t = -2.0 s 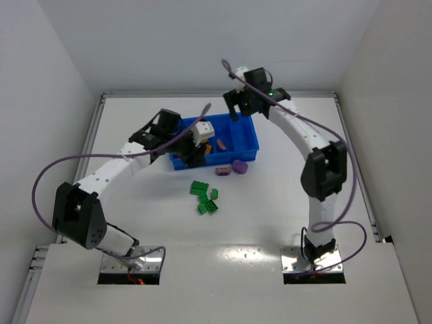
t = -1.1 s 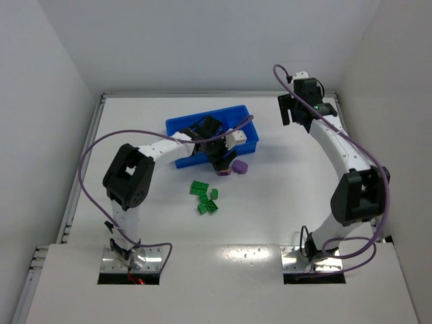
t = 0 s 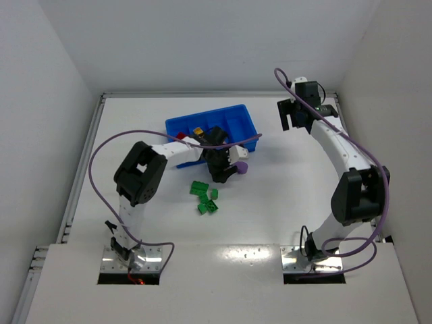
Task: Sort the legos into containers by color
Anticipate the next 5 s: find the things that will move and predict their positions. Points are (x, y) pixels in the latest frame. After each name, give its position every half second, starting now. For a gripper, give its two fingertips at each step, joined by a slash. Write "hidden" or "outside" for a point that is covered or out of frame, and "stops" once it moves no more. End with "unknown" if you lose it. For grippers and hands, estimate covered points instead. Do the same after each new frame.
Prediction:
purple brick with orange print: hidden (225, 170) (229, 117) hidden (219, 136) hidden hidden hidden hidden (221, 134) hidden
rounded purple brick: (240, 166) (240, 166) (240, 166) (240, 166) (240, 166) (240, 166) (240, 166) (240, 166) (238, 167) (236, 122) (220, 135)
robot's left gripper: (223, 170)/(226, 182) (225, 170)/(225, 175) (231, 113)/(233, 117) (220, 128)/(228, 138) (221, 117)/(229, 133) (233, 174)/(229, 190) (244, 164)/(240, 179) (246, 161)/(243, 176) (239, 169)/(238, 175) (238, 122)/(241, 129) (221, 136)/(225, 140)
robot's right gripper: (288, 124)/(312, 118) (289, 126)/(312, 120) (286, 127)/(308, 121) (286, 126)/(308, 120) (287, 128)/(309, 122) (293, 138)/(316, 133) (301, 141)/(324, 138) (303, 142)/(327, 139) (302, 142)/(325, 139) (296, 136)/(319, 133) (290, 135)/(312, 131)

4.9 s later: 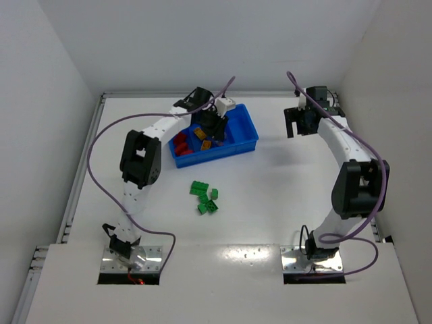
blue divided tray: (212, 135) (212, 135) (205, 142) (190, 145) (185, 145) stops
rounded purple brick: (220, 135) (222, 136) (218, 146) (203, 146) (197, 148) stops
long yellow brick: (200, 133) (200, 133) (193, 140) (179, 143) (174, 143) stops
square yellow brick: (206, 145) (206, 145) (198, 153) (184, 156) (179, 156) stops
red bricks: (181, 144) (181, 144) (174, 152) (159, 155) (155, 154) stops
narrow purple brick: (217, 141) (217, 142) hidden hidden hidden (188, 140) stops
robot's left gripper: (220, 136)/(224, 140) (223, 137)/(227, 141) (218, 150)/(222, 155) (201, 147)/(206, 151) (196, 140)/(206, 151) (182, 109)/(191, 118) (146, 140)/(165, 142) (145, 142)/(164, 143) (141, 143)/(161, 144) (139, 143)/(159, 145) (139, 145)/(159, 147)
robot's right gripper: (290, 135)/(313, 131) (289, 135)/(311, 131) (289, 135)/(311, 130) (286, 135)/(308, 131) (282, 136)/(304, 130) (269, 139)/(288, 131) (246, 188)/(248, 173) (232, 203)/(232, 193) (215, 202)/(217, 192) (212, 198)/(213, 191) (215, 198)/(216, 190)

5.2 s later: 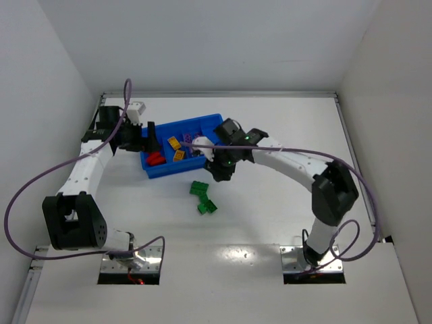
robot's left gripper: (140, 145)/(160, 147) (141, 144)/(161, 147) (154, 146)/(170, 154) (182, 175)/(193, 192) (202, 194)/(210, 211) (202, 200)/(213, 214) (201, 200)/(211, 210) (199, 205)/(208, 214) (203, 202)/(208, 208) (220, 132)/(226, 136) (211, 131)/(223, 137)
robot's right gripper: (217, 179)/(219, 171) (213, 142)/(218, 136) (213, 146)/(220, 137) (243, 112)/(263, 100) (278, 140)/(299, 134) (285, 139)/(306, 134) (286, 141)/(308, 136) (288, 141)/(309, 136) (287, 144)/(308, 140) (273, 145)/(292, 140) (268, 147)/(285, 140)

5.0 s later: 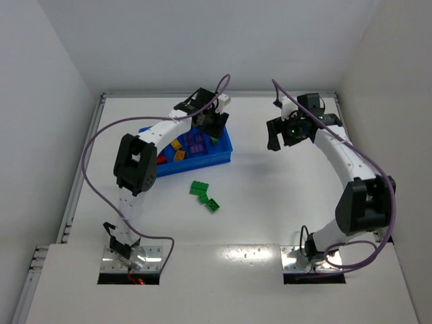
square green brick: (213, 205) (213, 205) (213, 205) (213, 205) (211, 193) (213, 168) (217, 140) stops
robot's left gripper: (212, 131)/(222, 137) (194, 110)/(213, 114) (121, 79)/(149, 78) (118, 103)/(144, 103) (117, 108)/(143, 109) (140, 120)/(162, 125) (149, 124)/(169, 131) (179, 152)/(190, 169) (203, 191)/(203, 210) (209, 193)/(212, 210) (206, 190)/(211, 206)
robot's right gripper: (268, 147)/(286, 140) (244, 169)/(256, 158) (207, 206)/(219, 193) (206, 210)/(217, 198) (206, 202)/(211, 196) (206, 123)/(213, 118) (211, 142)/(220, 136) (217, 130)/(233, 121) (277, 131)/(298, 128) (285, 133)/(306, 131) (284, 133)/(305, 132)

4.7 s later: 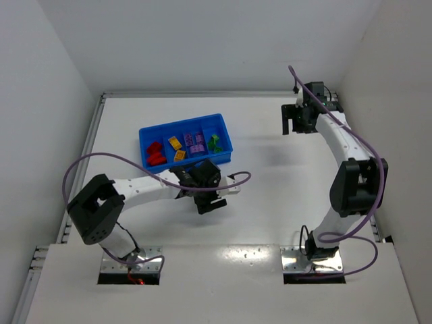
robot's left gripper: (208, 194)/(211, 211) (205, 190)/(210, 206) (203, 193)/(205, 201) (217, 173)/(219, 182) (223, 133)/(227, 139) (215, 120)/(225, 131) (177, 97)/(194, 103) (129, 84)/(151, 87) (130, 98)/(152, 101) (130, 102)/(152, 106) (130, 104)/(151, 109)
robot's right gripper: (285, 133)/(306, 132) (283, 134)/(304, 133) (283, 135)/(303, 134) (281, 135)/(301, 134) (278, 137)/(297, 136) (278, 138)/(297, 136) (245, 158)/(257, 149) (209, 186)/(215, 175) (200, 192)/(205, 180) (199, 189)/(206, 177) (200, 191)/(204, 182)

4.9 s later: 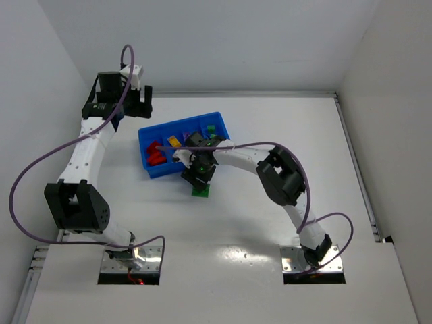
long green brick: (201, 187) (204, 188) (205, 145) (213, 133) (216, 141) stops
robot's left gripper: (130, 105)/(151, 109) (130, 105)/(152, 109) (132, 108)/(153, 113) (139, 113)/(160, 121) (156, 135)/(171, 147) (191, 169)/(193, 189) (205, 183)/(205, 202) (209, 184)/(208, 202) (209, 186)/(208, 202) (209, 186)/(208, 200) (211, 187)/(211, 194)
robot's right gripper: (199, 191)/(205, 180) (205, 192)/(207, 187) (204, 159)/(207, 154) (215, 131)/(219, 127) (209, 141)/(219, 132) (254, 129)/(270, 120) (284, 146)/(303, 141) (292, 146)/(310, 142) stops

